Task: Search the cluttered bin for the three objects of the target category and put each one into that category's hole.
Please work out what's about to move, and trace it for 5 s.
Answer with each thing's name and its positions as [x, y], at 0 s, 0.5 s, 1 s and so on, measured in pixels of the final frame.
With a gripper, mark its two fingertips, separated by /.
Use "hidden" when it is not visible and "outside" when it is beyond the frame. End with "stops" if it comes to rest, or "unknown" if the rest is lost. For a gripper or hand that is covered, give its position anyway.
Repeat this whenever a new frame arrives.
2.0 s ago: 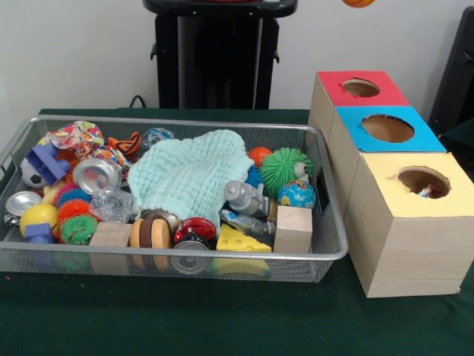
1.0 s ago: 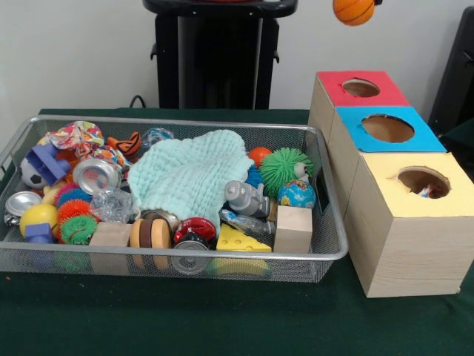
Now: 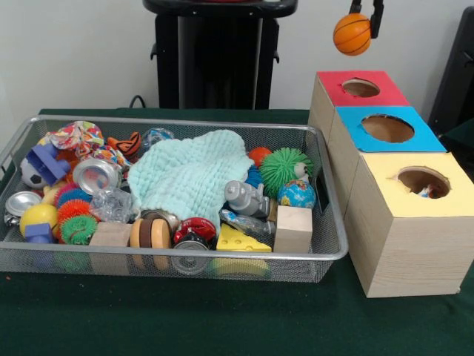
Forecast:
small orange basketball: [353, 34] [359, 48] [355, 67] [349, 76] [362, 77] [371, 76] [362, 80] [361, 81] [362, 83] [362, 83] hidden
gripper: [359, 32]/[350, 27] [370, 42]/[361, 36] [361, 65]/[353, 59] [355, 74]/[347, 68] [367, 75]/[359, 69] [381, 74]/[374, 69] [371, 79]/[364, 73] [371, 83]/[361, 74] [376, 88]/[361, 75] [378, 86]/[363, 73] [389, 60]/[373, 47]

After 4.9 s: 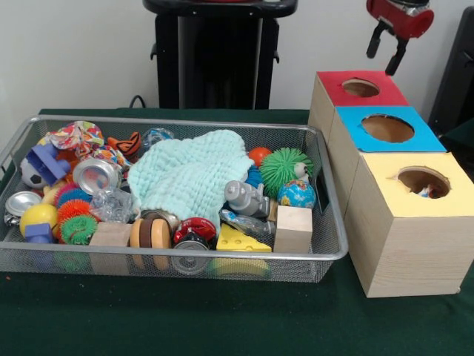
gripper: [386, 68]/[370, 56] [392, 46]/[376, 34] [360, 62]/[346, 49] [323, 77]/[311, 64] [309, 89]/[298, 76] [296, 105]/[285, 91] [287, 113]/[276, 99] [291, 122]/[278, 108] [291, 126]/[277, 111] [264, 131]/[252, 116] [239, 137]/[227, 122]

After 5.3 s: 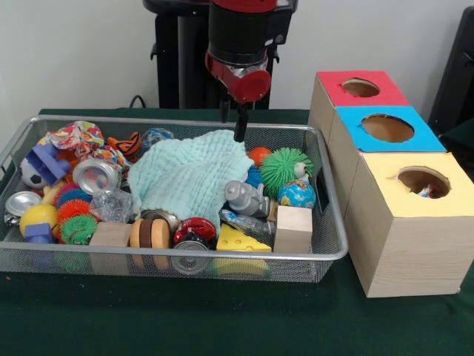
gripper: [234, 135]/[221, 121] [195, 117]/[184, 104] [148, 110]/[139, 97] [150, 119]/[138, 107] [155, 129]/[142, 118] [135, 121]/[124, 111] [121, 111]/[111, 102] [130, 115]/[118, 106] [140, 120]/[128, 112] [141, 123]/[130, 116] [137, 124]/[125, 118]

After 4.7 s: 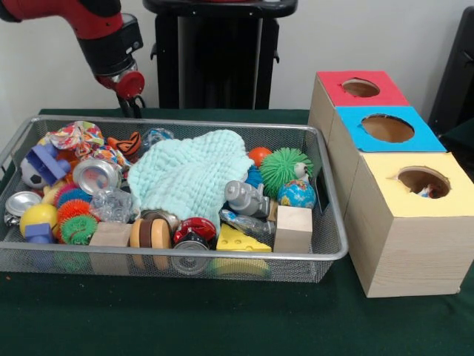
gripper: [140, 124]/[128, 117] [135, 124]/[123, 118] [126, 121]/[113, 115] [121, 118]/[107, 111] [111, 125]/[98, 118] [106, 128]/[93, 122] [97, 127]/[83, 120] [94, 124]/[81, 117] [95, 124]/[81, 116] [94, 123]/[80, 114] [88, 117]/[74, 107]

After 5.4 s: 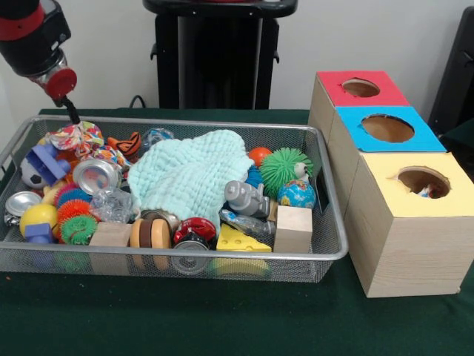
gripper: [72, 118]/[58, 108] [63, 114]/[49, 103] [60, 110]/[44, 99] [60, 108]/[44, 98] [50, 89]/[34, 78] [47, 78]/[31, 67] [51, 76]/[35, 66] [48, 69]/[32, 59] [40, 69]/[24, 58] [54, 87]/[38, 77] [93, 108]/[74, 99]

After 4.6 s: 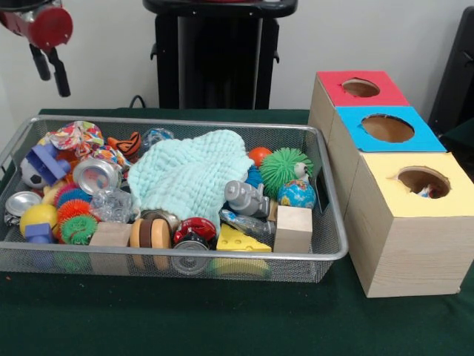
gripper: [64, 92]/[47, 82] [97, 112]/[79, 103] [113, 134]/[94, 125] [104, 137]/[86, 128] [78, 119]/[62, 110] [83, 112]/[66, 103] [122, 131]/[104, 122] [125, 146]/[108, 138] [89, 142]/[76, 133] [85, 143]/[71, 133] [100, 144]/[84, 135]

